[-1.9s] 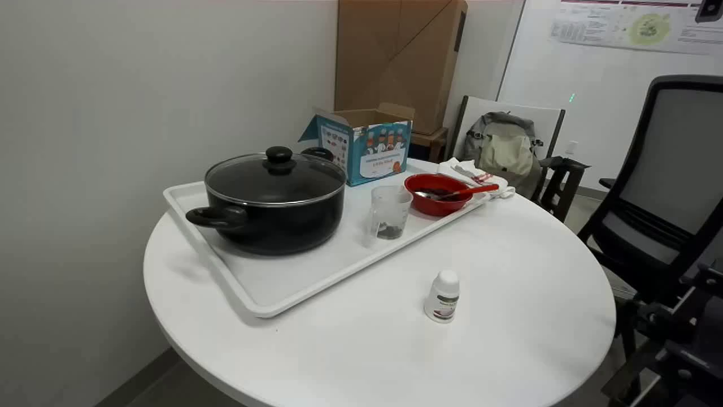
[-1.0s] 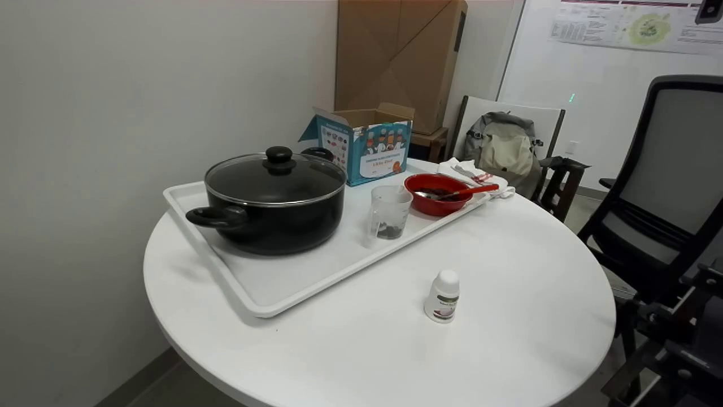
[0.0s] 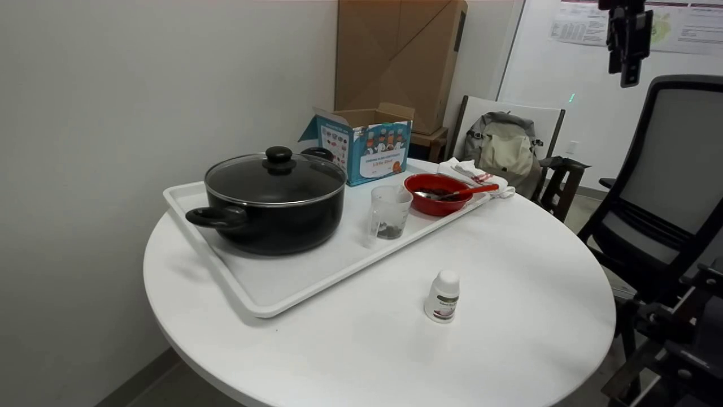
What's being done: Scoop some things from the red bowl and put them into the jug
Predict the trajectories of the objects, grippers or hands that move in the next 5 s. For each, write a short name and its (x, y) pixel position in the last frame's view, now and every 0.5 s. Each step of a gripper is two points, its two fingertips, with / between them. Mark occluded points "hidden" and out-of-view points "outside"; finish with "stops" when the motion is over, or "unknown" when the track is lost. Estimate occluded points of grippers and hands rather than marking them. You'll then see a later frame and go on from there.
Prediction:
metal spoon with red handle: (455, 193) (455, 193) (455, 193) (455, 193) (455, 193) (455, 193) (456, 191) (464, 185) (471, 179) (473, 175) (474, 172)
gripper: (616, 72)/(628, 86) (559, 110)/(570, 126) (515, 135)/(524, 151) (498, 162)/(507, 179) (495, 170)/(503, 188) (495, 178)/(499, 190) (494, 186)/(495, 190) (494, 181)/(496, 185) (512, 164)/(515, 168) (505, 148)/(509, 153) (503, 137)/(507, 142)

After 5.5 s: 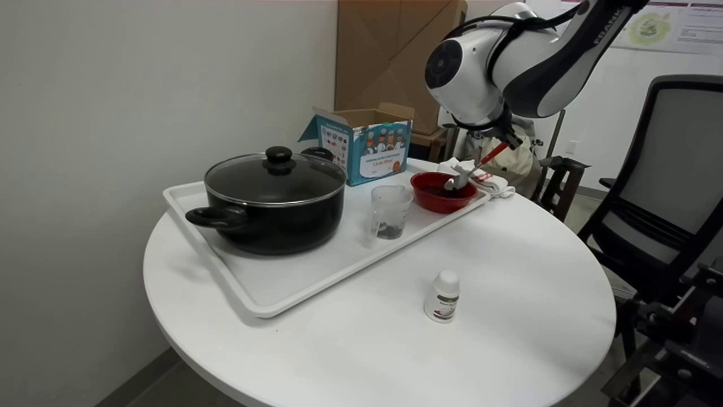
metal spoon with red handle: (476, 168) (478, 178) (480, 188) (481, 194) (482, 189) (484, 184) (481, 172) (473, 154) (469, 151) (462, 159) (460, 168)
spoonful of dark beans: (443, 192) (445, 194) (446, 196) (448, 197) (450, 190) (451, 184) (447, 171) (438, 156) (433, 156) (426, 165) (425, 175)
gripper: (507, 138)/(512, 143) (509, 154)/(514, 159) (517, 172)/(522, 177) (531, 182)/(535, 188) (539, 186)/(541, 190) (537, 180)/(539, 184) (532, 167)/(533, 171) (524, 148)/(526, 152) (519, 141)/(522, 146) (514, 146)/(518, 151) (508, 151)/(512, 157)

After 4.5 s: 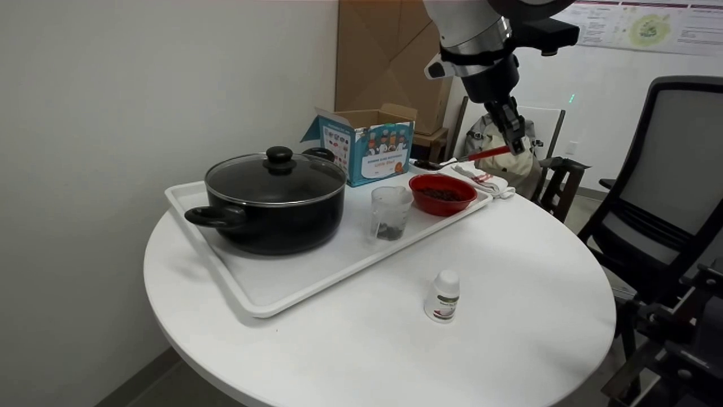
metal spoon with red handle: (462, 159) (460, 168) (459, 177) (451, 180) (447, 172) (450, 167) (452, 164) (452, 165) (452, 166) (452, 160) (453, 154)
spoonful of dark beans: (426, 165) (425, 176) (424, 187) (416, 191) (412, 183) stops
gripper: (513, 147)/(517, 152) (508, 152)/(512, 157) (512, 158)/(516, 164) (503, 161)/(507, 167) (499, 152)/(503, 157) (501, 139)/(505, 144) (504, 138)/(509, 144) (506, 132)/(510, 138) (502, 131)/(507, 137) (500, 126)/(504, 131) (499, 114)/(504, 120)

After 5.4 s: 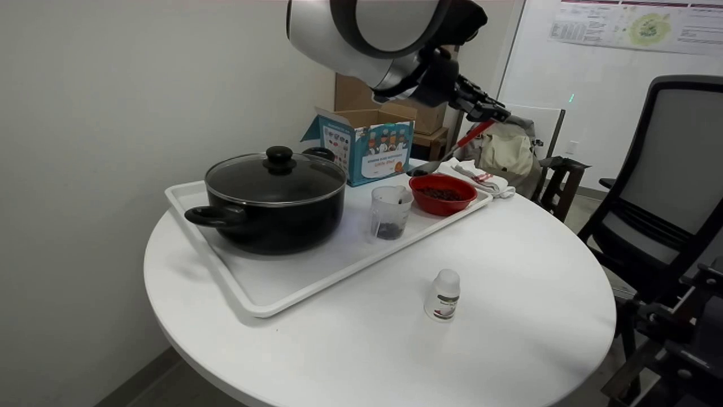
metal spoon with red handle: (453, 149) (454, 145) (455, 141) (456, 134) (474, 123) (498, 128) (508, 152) (487, 167) (476, 181) (466, 189) (458, 190)
spoonful of dark beans: (412, 180) (403, 199) (395, 218) (390, 228) stops
gripper: (500, 110)/(505, 116) (501, 100)/(506, 106) (499, 93)/(505, 99) (499, 92)/(505, 98) (522, 88)/(526, 93) (561, 107)/(563, 112) (559, 136)/(561, 140) (535, 153)/(536, 157) (522, 168)/(523, 172) (514, 180)/(515, 184) (504, 181)/(505, 185)

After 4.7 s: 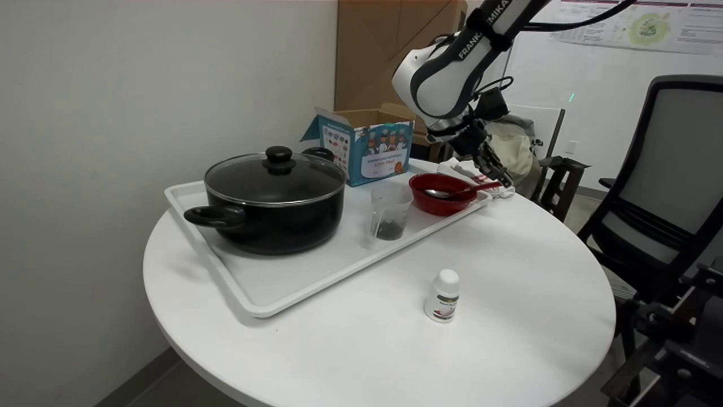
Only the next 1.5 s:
gripper: (511, 181)/(511, 186) (500, 179)/(501, 183) (491, 172)/(494, 185) (484, 147)/(485, 164)

